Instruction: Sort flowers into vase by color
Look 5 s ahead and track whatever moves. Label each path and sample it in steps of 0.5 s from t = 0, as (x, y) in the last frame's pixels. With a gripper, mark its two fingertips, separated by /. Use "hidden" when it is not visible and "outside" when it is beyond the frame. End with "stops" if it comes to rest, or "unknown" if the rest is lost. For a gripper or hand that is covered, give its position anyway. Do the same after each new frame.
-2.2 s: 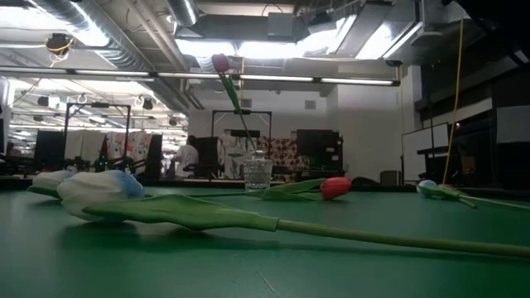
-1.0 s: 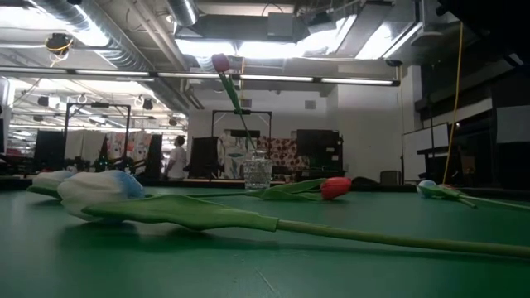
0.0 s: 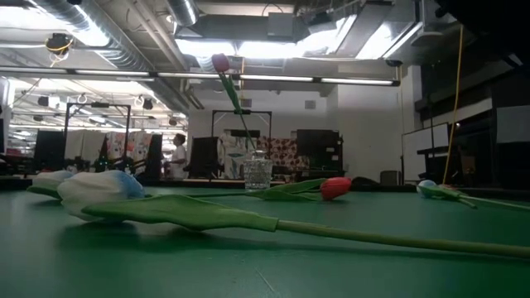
red tulip: (277, 191) (277, 191) (277, 191) (277, 191) (277, 191) (277, 191) (277, 191) (277, 191) (277, 191) (273, 156) (260, 95)
robot's left gripper: outside outside (104, 36)/(101, 6) (100, 91)/(92, 69) (101, 99)/(69, 72) (125, 115)/(98, 94) (146, 110)/(128, 89) (148, 113)/(138, 90) (150, 113)/(142, 92) (171, 86)/(169, 54) (193, 40)/(189, 3)
robot's right gripper: outside outside outside outside (276, 13)/(269, 41) (267, 52)/(267, 67) (248, 130)/(247, 138) (265, 192)/(261, 192) (264, 202)/(264, 201) (266, 179)/(266, 179) (271, 92)/(271, 92)

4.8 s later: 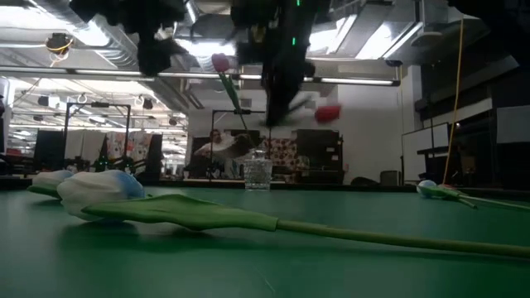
red tulip: (270, 122) (245, 55) (232, 38) (228, 34) (226, 36) (229, 36) (230, 35) (223, 20) hidden (269, 42) (274, 59)
robot's left gripper: (188, 52)/(184, 16) (196, 27)/outside (215, 43)/(209, 5) (221, 48)/(215, 12) (220, 33)/(220, 29) (224, 38)/(224, 37) (232, 50)/(232, 49) outside outside (269, 51)/(269, 51) (280, 77)/(280, 77)
robot's right gripper: (268, 132)/(268, 132) (265, 57)/(263, 57) (252, 49)/(251, 48) (243, 44)/(242, 43) (242, 43)/(241, 42) (245, 45)/(238, 41) outside outside outside outside outside

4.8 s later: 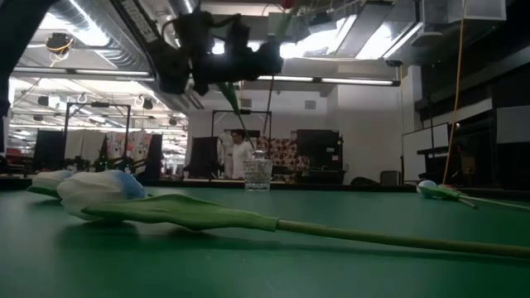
red tulip: (277, 50) (271, 71) (282, 60) (278, 78) (267, 83) (263, 73) (261, 75) (263, 91) (261, 97) (264, 101) (268, 106)
robot's left gripper: (280, 60)/(281, 60) (273, 81)/(273, 81) (287, 68)/(287, 68) (291, 86)/(291, 86) (270, 98)/(270, 98) (266, 80)/(266, 80) (264, 84)/(264, 84) (266, 95)/(266, 95) (265, 101)/(265, 101) (268, 100)/(268, 100) (272, 108)/(272, 108)

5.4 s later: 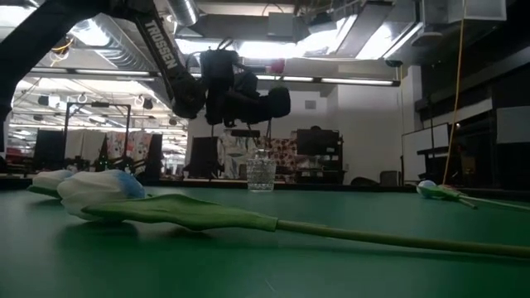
red tulip: (272, 110) (268, 105) (267, 108) (270, 111) (277, 107) (283, 108) stops
robot's left gripper: (275, 112)/(275, 112) (267, 109)/(267, 109) (269, 117)/(270, 117) (270, 120)/(271, 120) (273, 119)/(276, 119) (268, 115)/(282, 116) (271, 89)/(286, 84) (277, 59)/(290, 49) (282, 45)/(293, 31) (287, 46)/(297, 30) (288, 47)/(297, 31)
robot's right gripper: outside outside outside outside outside outside outside (382, 63)/(405, 67) (446, 140)/(480, 138) (418, 176)/(445, 176) (421, 194)/(447, 191)

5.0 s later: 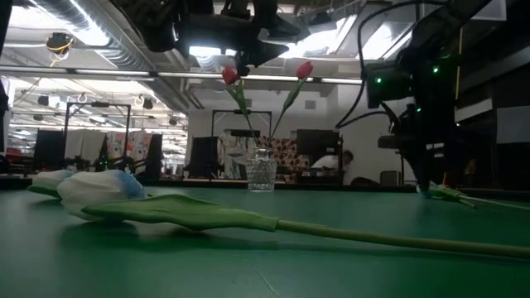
blue and white tulip: (457, 196) (457, 196) (433, 169) (404, 130) (357, 50) (320, 13) (315, 15) (311, 18) (328, 22) hidden hidden
robot's left gripper: (288, 47)/(297, 31) (288, 47)/(297, 31) (288, 48)/(297, 31) (295, 43)/(301, 22) (302, 46)/(305, 21) (304, 24)/outside (307, 13)/outside (307, 3)/(307, 0) outside outside outside
robot's right gripper: (421, 194)/(447, 191) (429, 204)/(443, 202) (426, 197)/(427, 197) (375, 130)/(375, 130) (332, 37)/(333, 37) (304, 6)/(304, 7) (291, 5)/(291, 6) outside/(293, 5) outside outside outside

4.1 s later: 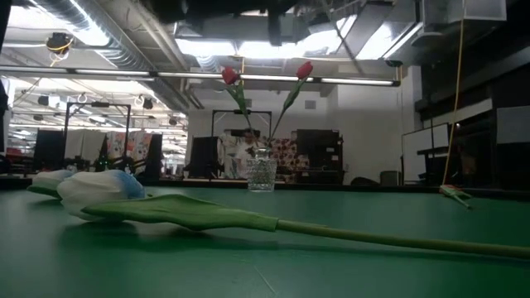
blue and white tulip: (333, 23) hidden hidden hidden hidden (446, 10) (447, 10) hidden hidden hidden hidden

